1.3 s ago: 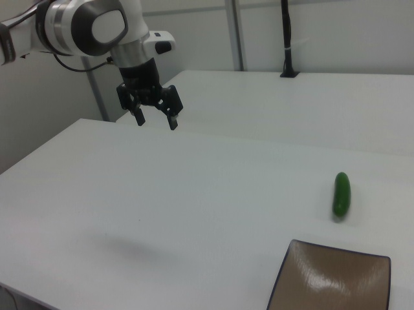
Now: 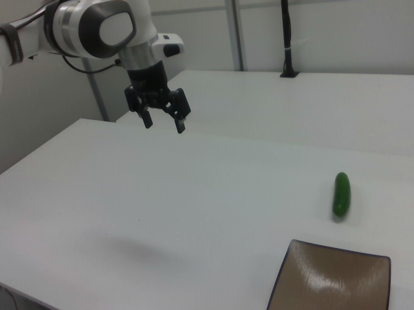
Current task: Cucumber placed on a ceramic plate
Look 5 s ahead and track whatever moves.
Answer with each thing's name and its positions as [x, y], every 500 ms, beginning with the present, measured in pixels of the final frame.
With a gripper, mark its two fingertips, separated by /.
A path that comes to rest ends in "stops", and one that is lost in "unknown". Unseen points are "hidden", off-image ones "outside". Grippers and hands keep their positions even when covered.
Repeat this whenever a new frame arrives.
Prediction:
green cucumber: [342, 194] [342, 194] [342, 194] [342, 194] [342, 194] [342, 194] [342, 194] [342, 194] [342, 194] [342, 193] [319, 174]
gripper: [182, 132]/[152, 128] [211, 135]/[180, 131] [263, 130]/[232, 127] [319, 139]/[287, 136] [355, 165]/[323, 162] [358, 184]/[327, 180] [359, 200]/[329, 195] [358, 204]/[331, 199] [353, 202]/[339, 200] [353, 200]/[339, 199] [353, 164]/[338, 164]

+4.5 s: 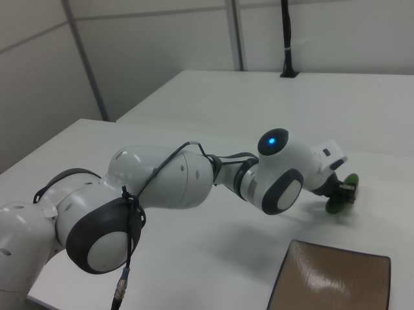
green cucumber: [342, 194] [320, 174] [297, 155] [289, 168] [293, 209] [301, 231] [309, 252] [313, 266] [313, 275] [314, 284] [318, 287]
gripper: [353, 201]/[339, 199] [353, 165]/[338, 165] [324, 148]/[309, 148] [286, 167]/[270, 165] [302, 216]/[283, 212] [314, 261]/[294, 255] [324, 275]/[304, 270] [325, 277]/[304, 271] [332, 278]/[298, 269] [325, 239]/[279, 229] [251, 165]/[207, 152]

